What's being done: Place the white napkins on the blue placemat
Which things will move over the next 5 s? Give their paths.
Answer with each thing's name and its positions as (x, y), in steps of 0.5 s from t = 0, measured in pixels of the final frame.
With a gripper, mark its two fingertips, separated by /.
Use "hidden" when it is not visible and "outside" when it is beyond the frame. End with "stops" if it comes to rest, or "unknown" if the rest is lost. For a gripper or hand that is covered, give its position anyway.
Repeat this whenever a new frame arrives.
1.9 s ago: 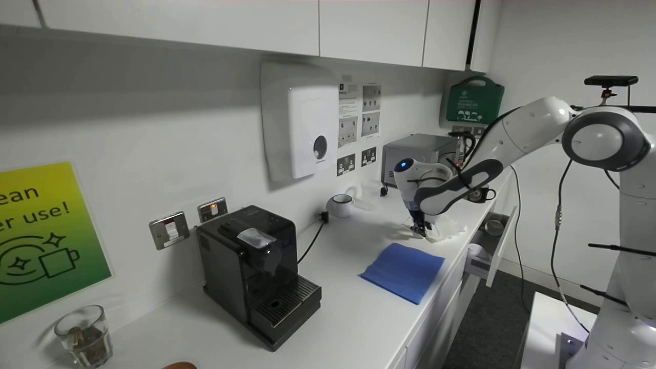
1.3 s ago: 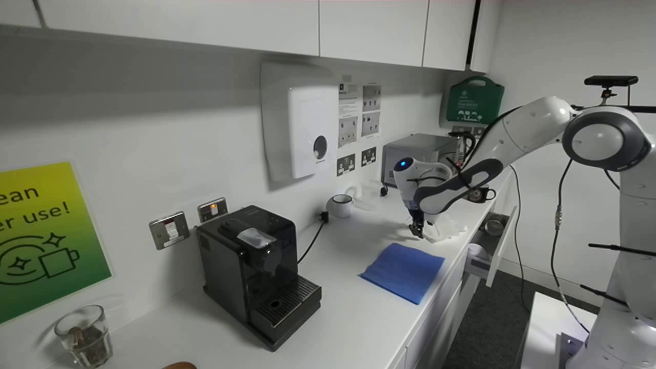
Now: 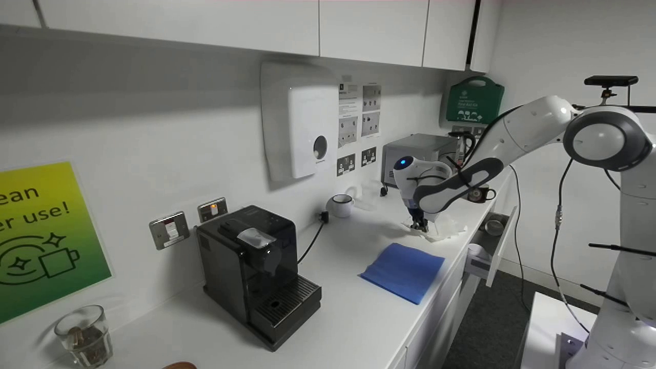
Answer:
white paper napkin: (421, 225) (425, 222) (429, 219) (433, 216) (441, 214) (430, 221) (423, 223) (415, 229) (412, 236) (411, 242) (409, 244)
gripper: (426, 230)/(425, 231) (424, 227)/(424, 227) (426, 217)/(426, 217) (442, 207)/(442, 207) (448, 203)/(448, 203) (438, 209)/(438, 210) (433, 213)/(433, 213) (427, 214)/(427, 214) (424, 221)/(424, 222) (423, 228)/(423, 228) (425, 228)/(418, 233)

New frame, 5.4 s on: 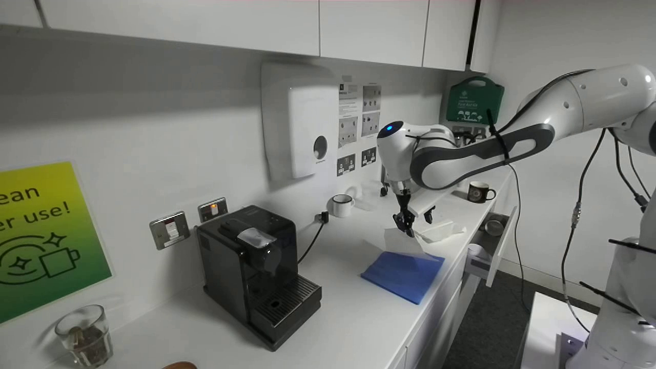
white paper napkin: (408, 246) (409, 259) (406, 265) stops
gripper: (428, 223)/(412, 235) (427, 219)/(407, 234) (423, 223)/(408, 237) (422, 220)/(408, 233) (423, 211)/(407, 220) (436, 209)/(419, 215) (444, 210)/(429, 220) (448, 211)/(438, 224) (443, 217)/(437, 232) (441, 222)/(437, 237) (440, 222)/(437, 239)

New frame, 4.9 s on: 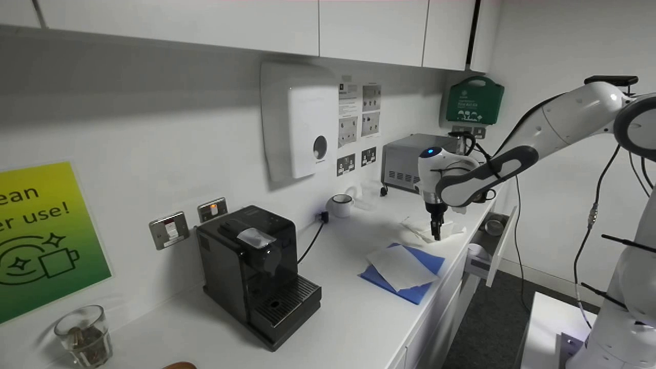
gripper: (441, 223)/(437, 239) (436, 223)/(433, 238) (435, 224)/(431, 240) (435, 226)/(431, 242) (436, 225)/(432, 241) (436, 224)/(433, 241) (437, 227)/(434, 245) (437, 227)/(435, 244) (437, 229)/(435, 244) (436, 236)/(436, 239) (436, 237)/(436, 237)

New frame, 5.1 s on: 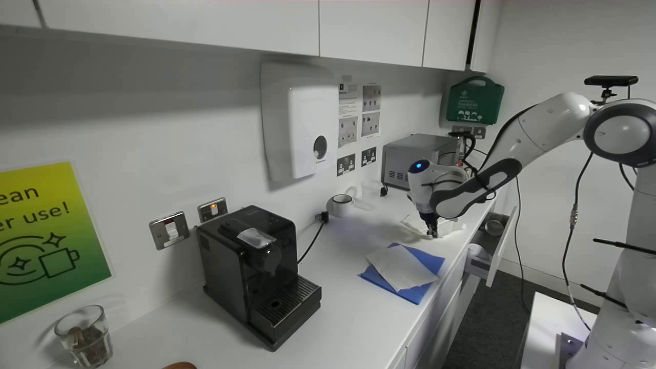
white paper napkin: (434, 225) (435, 223) (438, 217) (441, 214) (446, 212) (439, 220) (433, 228) (426, 229) (421, 234) (417, 236) (415, 238)
gripper: (435, 236)/(435, 236) (436, 229)/(436, 229) (442, 215)/(442, 215) (445, 204)/(445, 204) (446, 198)/(446, 198) (439, 200)/(439, 200) (432, 207)/(432, 207) (426, 205)/(426, 206) (422, 212)/(422, 212) (416, 219)/(416, 219) (411, 220)/(411, 220)

